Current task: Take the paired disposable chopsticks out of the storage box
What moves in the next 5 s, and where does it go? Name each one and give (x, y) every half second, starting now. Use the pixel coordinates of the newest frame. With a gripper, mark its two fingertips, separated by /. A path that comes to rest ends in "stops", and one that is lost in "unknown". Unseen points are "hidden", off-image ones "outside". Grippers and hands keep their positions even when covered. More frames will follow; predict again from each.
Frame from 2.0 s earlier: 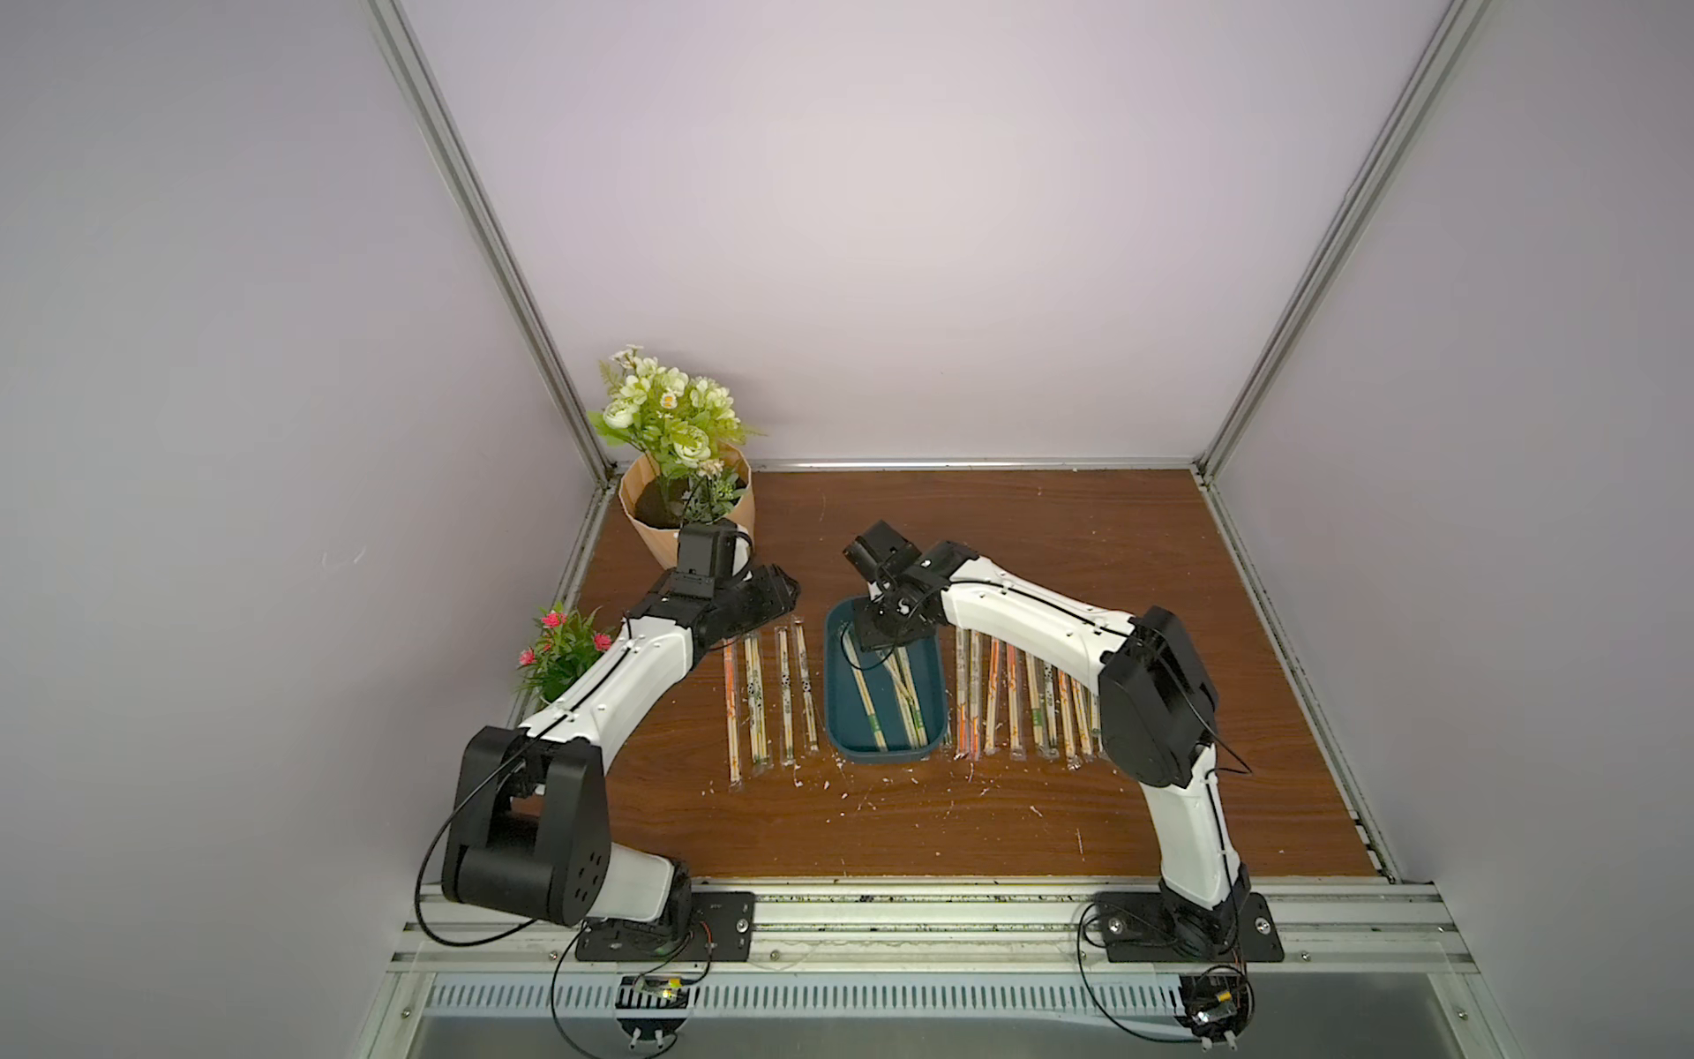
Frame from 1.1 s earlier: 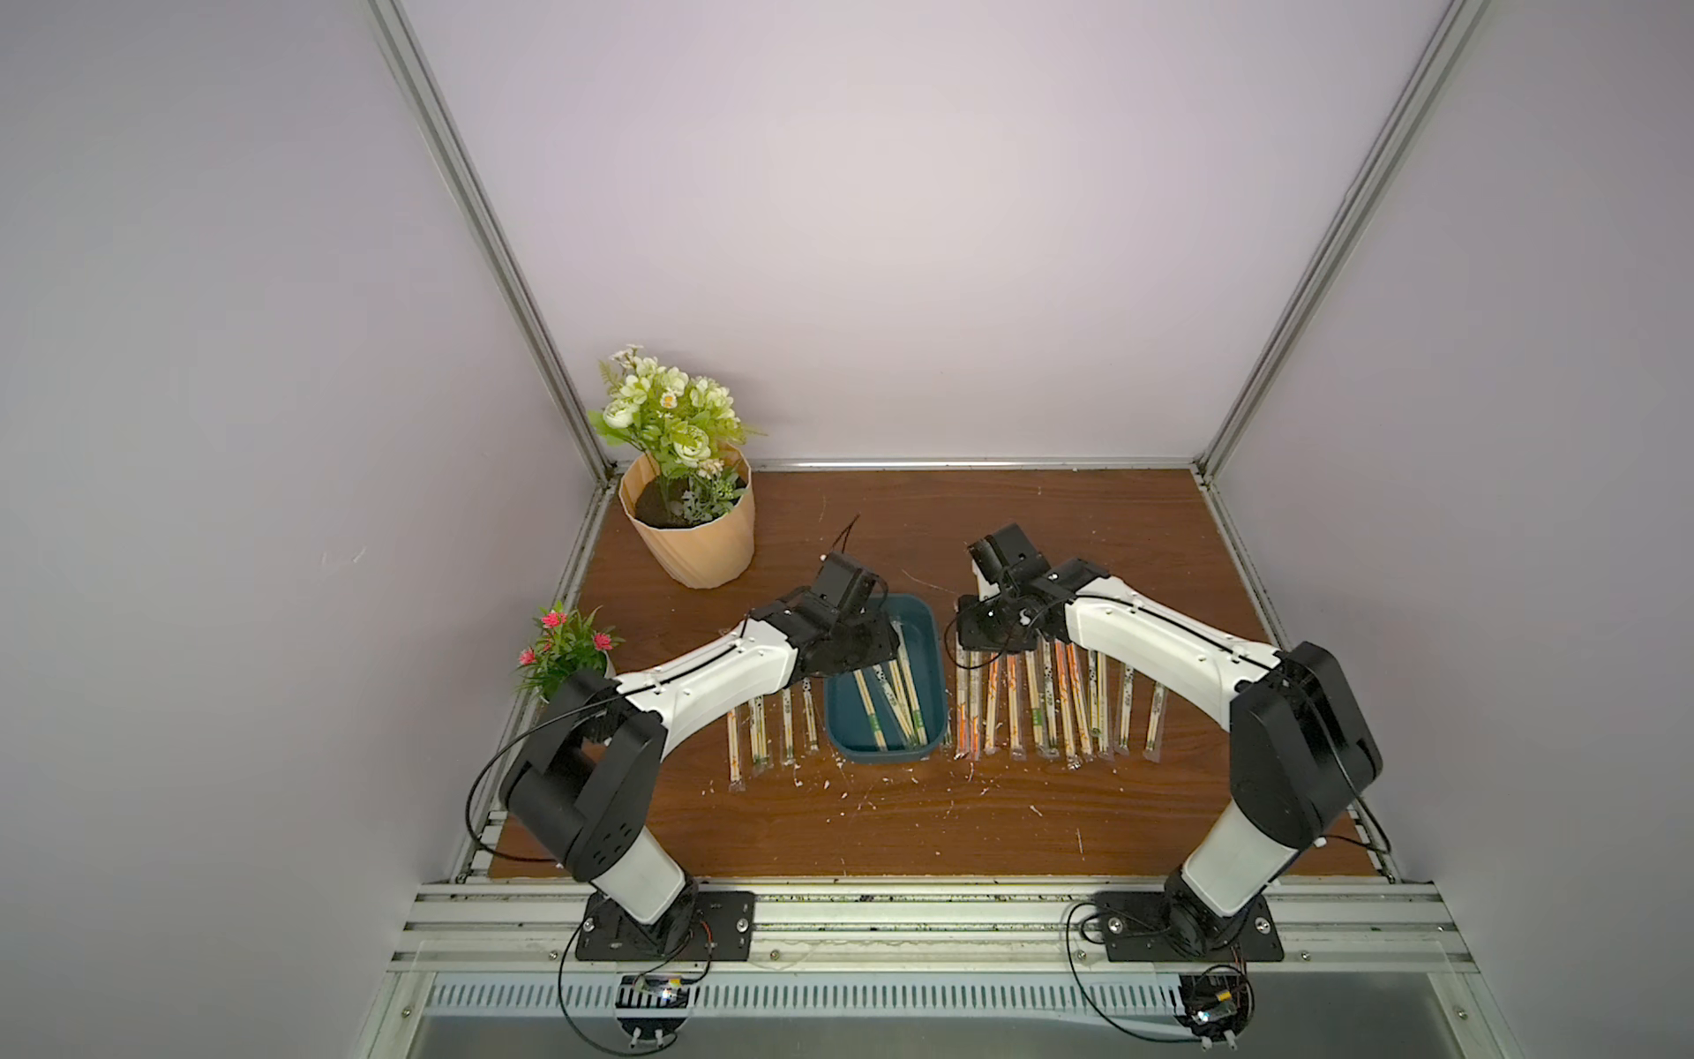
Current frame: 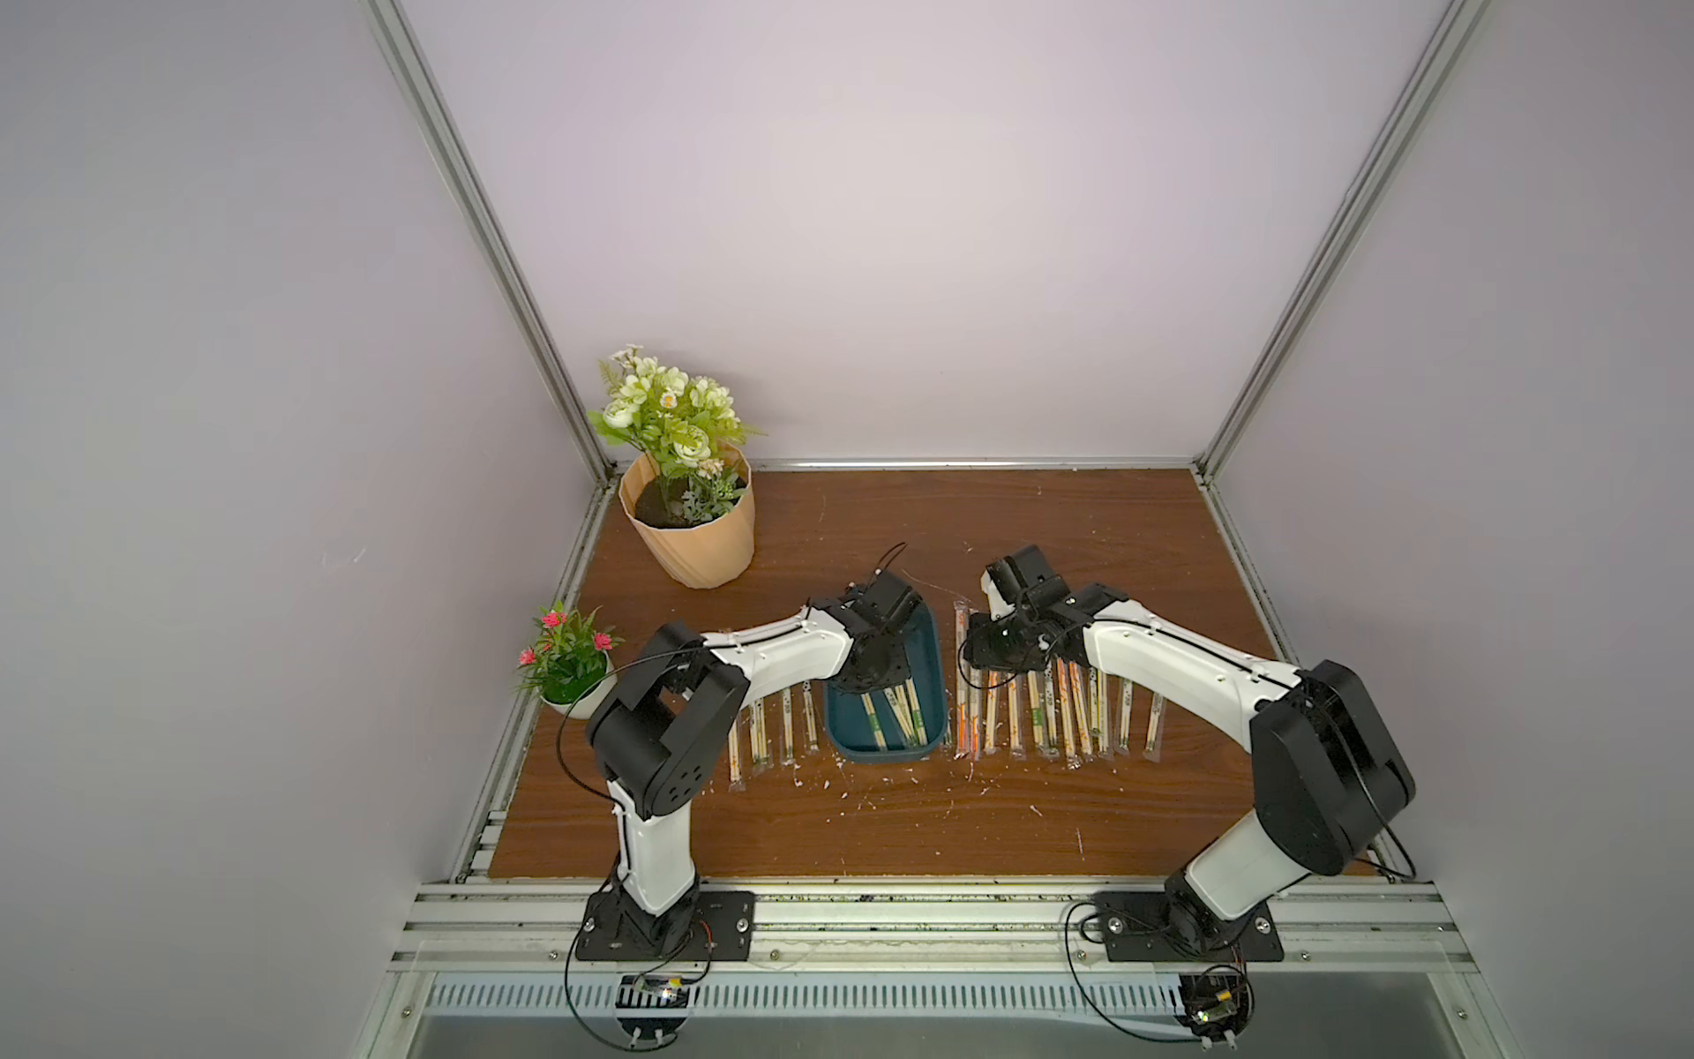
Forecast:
wrapped wooden chopstick pair: (887, 683) (889, 683) (887, 683) (886, 679) (873, 658) (798, 659) (771, 702) stops
robot's left gripper: (879, 680)/(896, 675) (884, 676)/(896, 672) (890, 673)/(894, 672) (891, 669)/(893, 668) (890, 643)/(891, 643) (792, 630)/(793, 629) (769, 671)/(775, 670) (767, 652)/(796, 645) (851, 634)/(881, 628) (883, 653)/(905, 649) (888, 648)/(907, 645)

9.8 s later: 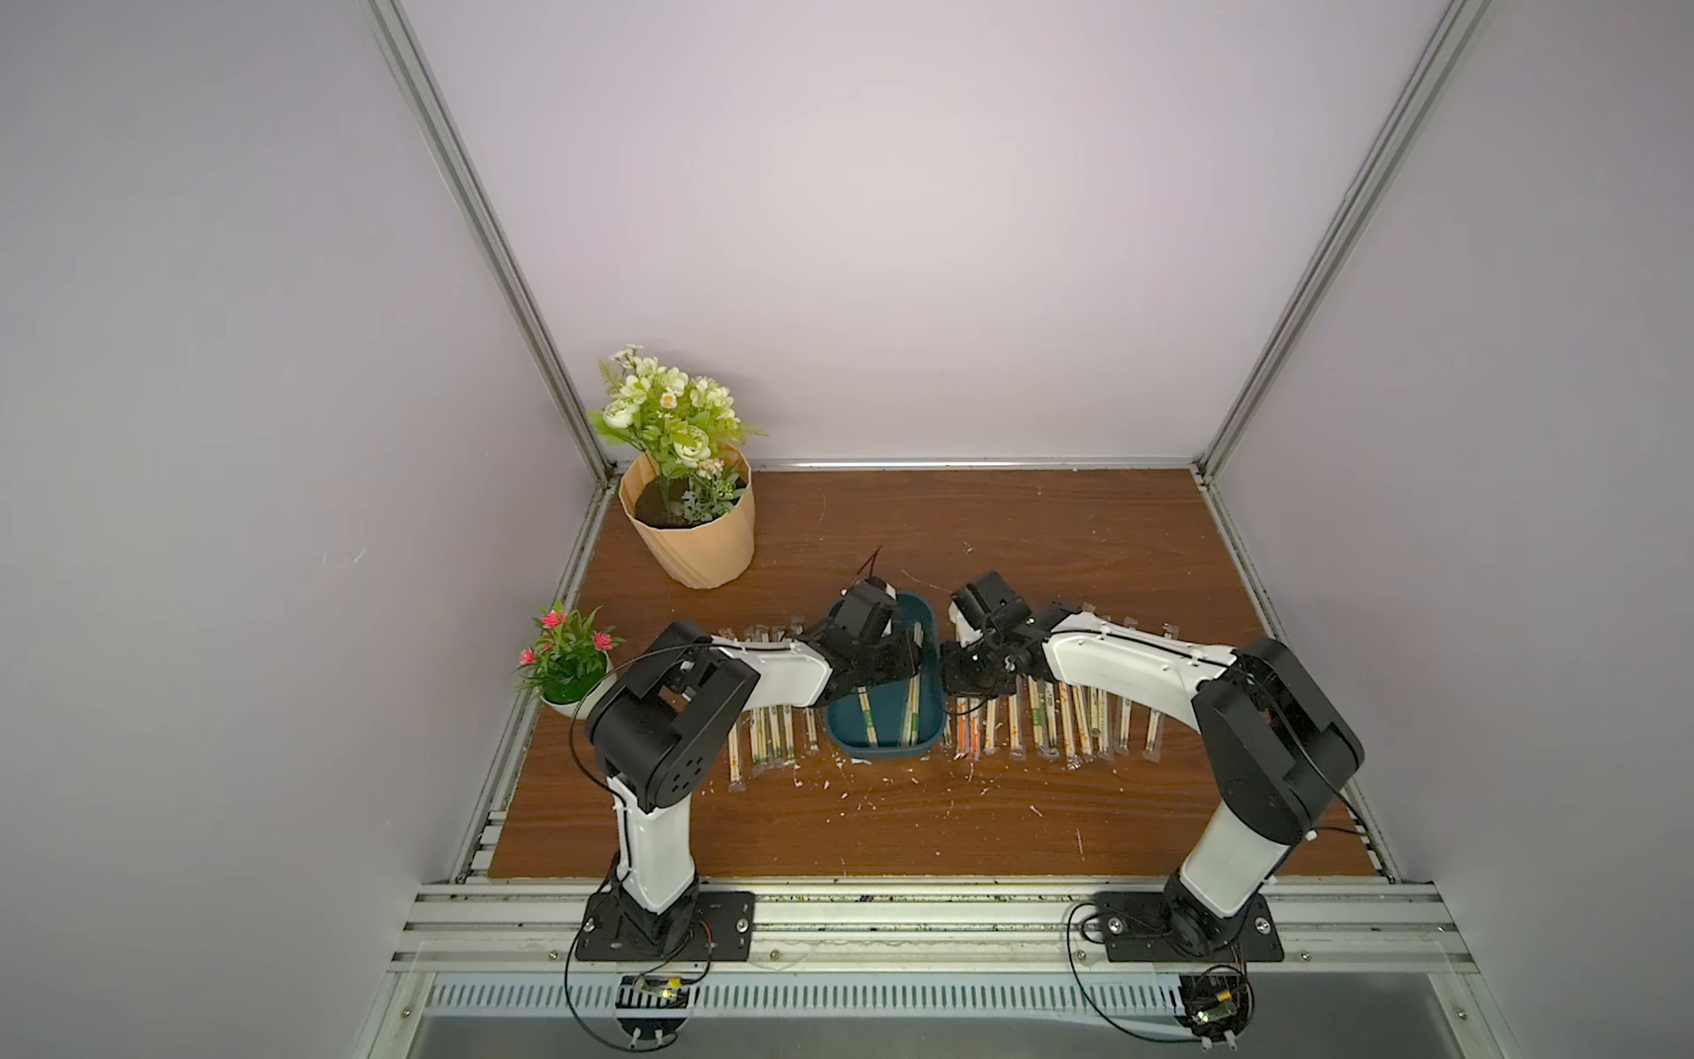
green-banded wrapped chopstick pair: (911, 683) (900, 683) (895, 673) (892, 661) stops
wrapped wooden chopstick pair: (913, 680) (900, 680) (895, 673) (892, 664) stops
robot's left gripper: (920, 660)/(928, 657) (908, 654)/(910, 654) (899, 637)/(902, 636) (891, 629)/(893, 627) (897, 614)/(899, 612) stops
robot's right gripper: (936, 683)/(948, 684) (936, 683)/(948, 684) (936, 672)/(950, 673) (913, 647)/(928, 650) (897, 654)/(911, 658) (891, 653)/(903, 658) (902, 660)/(914, 665) (912, 615)/(923, 623) (911, 580)/(918, 590) stops

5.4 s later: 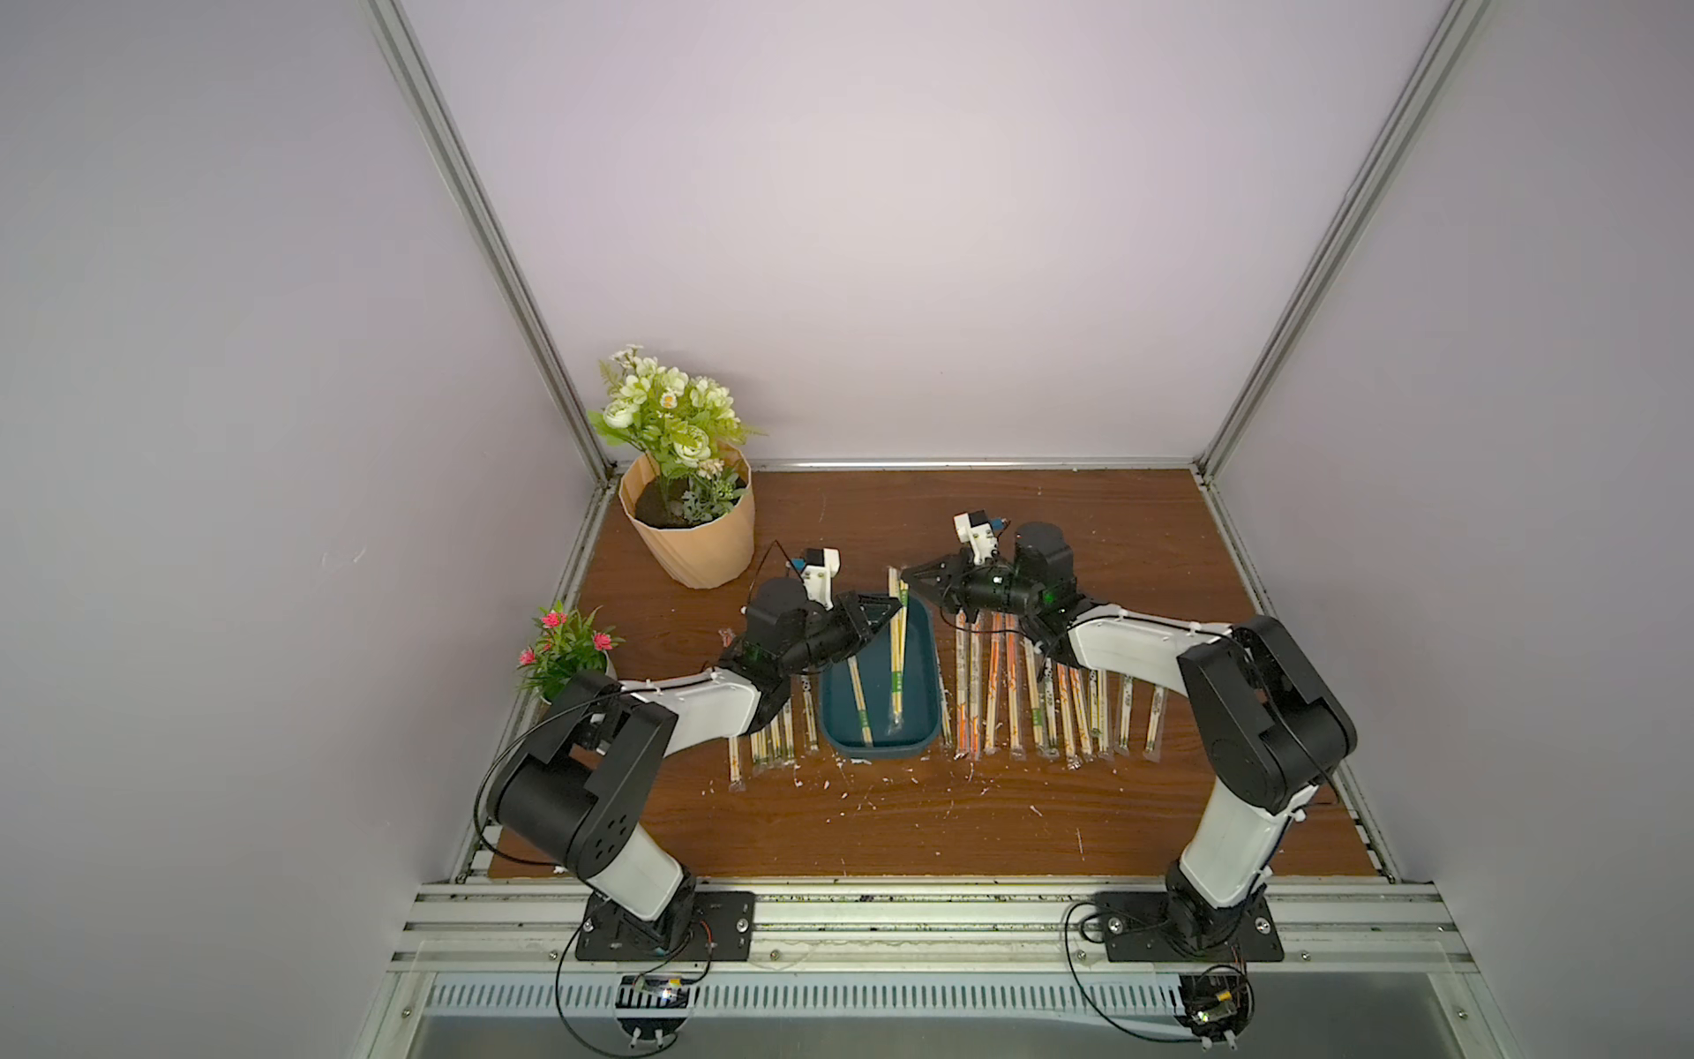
green-banded wrapped chopstick pair: (895, 646) (869, 641) (819, 640) (733, 678) (703, 723) stops
wrapped wooden chopstick pair: (900, 654) (906, 656) (915, 660) (919, 662) (913, 656) (995, 622) (1094, 609) (1179, 663) (1181, 697) stops
robot's left gripper: (900, 609)/(901, 607) (888, 609)/(890, 607) (821, 591)/(823, 589) (717, 655)/(720, 654) (686, 685)/(706, 681) (689, 670)/(732, 660) (723, 614)/(770, 602) (756, 600)/(802, 589) (772, 594)/(817, 584) (837, 635)/(882, 630) (847, 661)/(882, 657)
robot's right gripper: (902, 575)/(903, 577) (914, 586)/(915, 587) (932, 581)/(933, 583) (931, 586)/(933, 587) (923, 576)/(925, 577) (949, 558)/(951, 559) (1118, 528)/(1121, 529) (1197, 584)/(1201, 584) (1178, 607)/(1207, 606) (1062, 566)/(1086, 575) (996, 621)/(1015, 631)

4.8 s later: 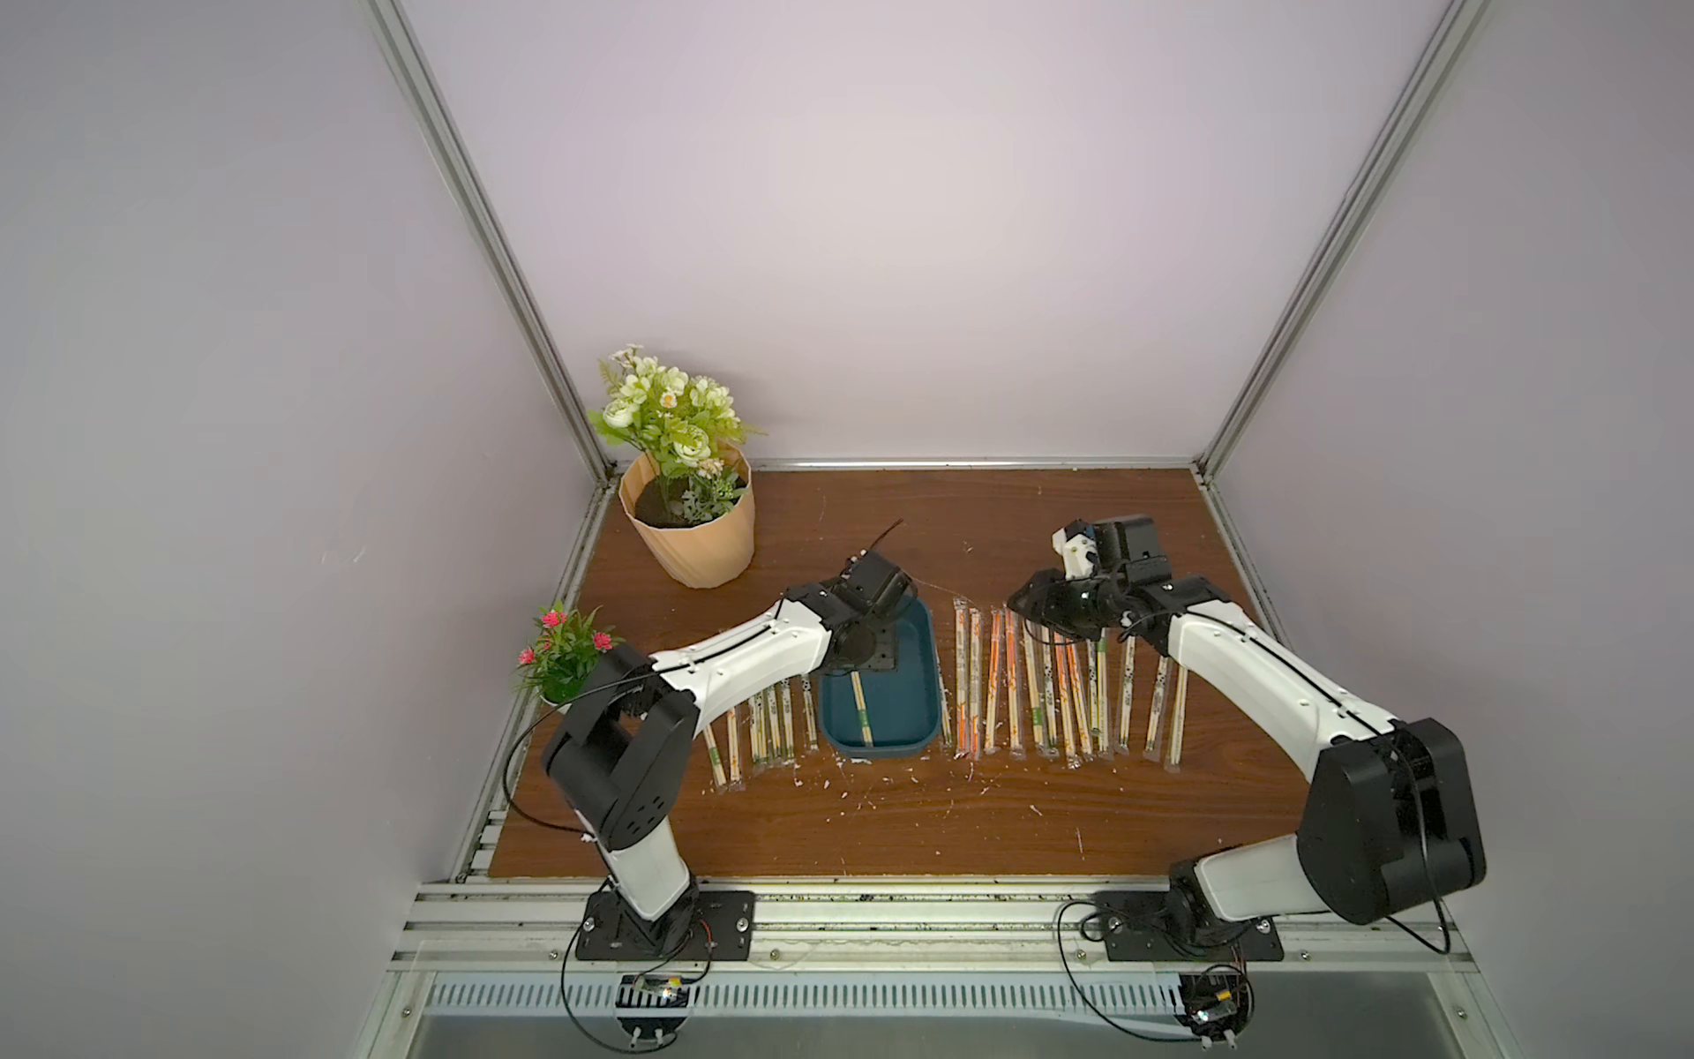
robot's left gripper: (850, 654)/(889, 650) (844, 662)/(876, 658) (853, 658)/(872, 656) (868, 654)/(872, 654) (875, 646)/(877, 646) (869, 630)/(885, 629) (856, 651)/(877, 649) (882, 640)/(882, 640) (869, 641)/(896, 639) (873, 641)/(903, 642) (875, 624)/(906, 626)

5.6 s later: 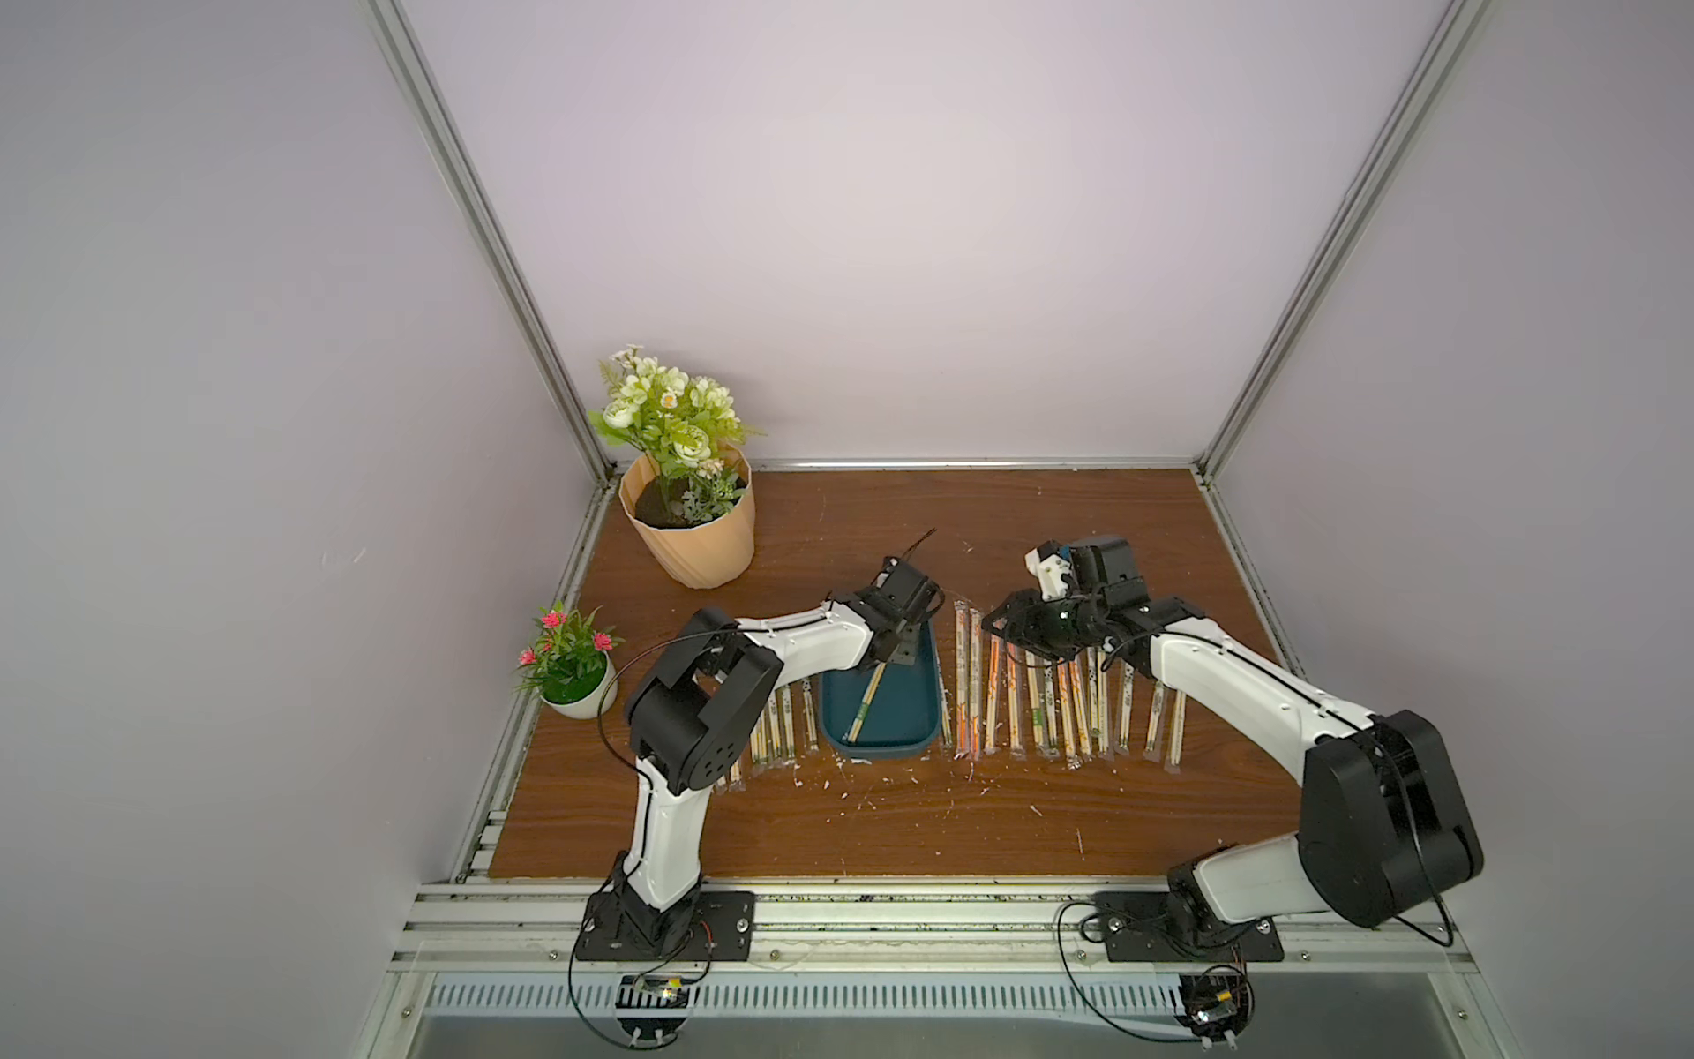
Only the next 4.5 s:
robot's left gripper: (877, 637)/(907, 640) (901, 636)/(905, 636) (907, 632)/(907, 632) (899, 615)/(899, 615) (885, 614)/(913, 616) (884, 632)/(914, 635) (909, 631)/(909, 631) (904, 635)/(904, 635) (892, 630)/(917, 629) (893, 671)/(920, 670)

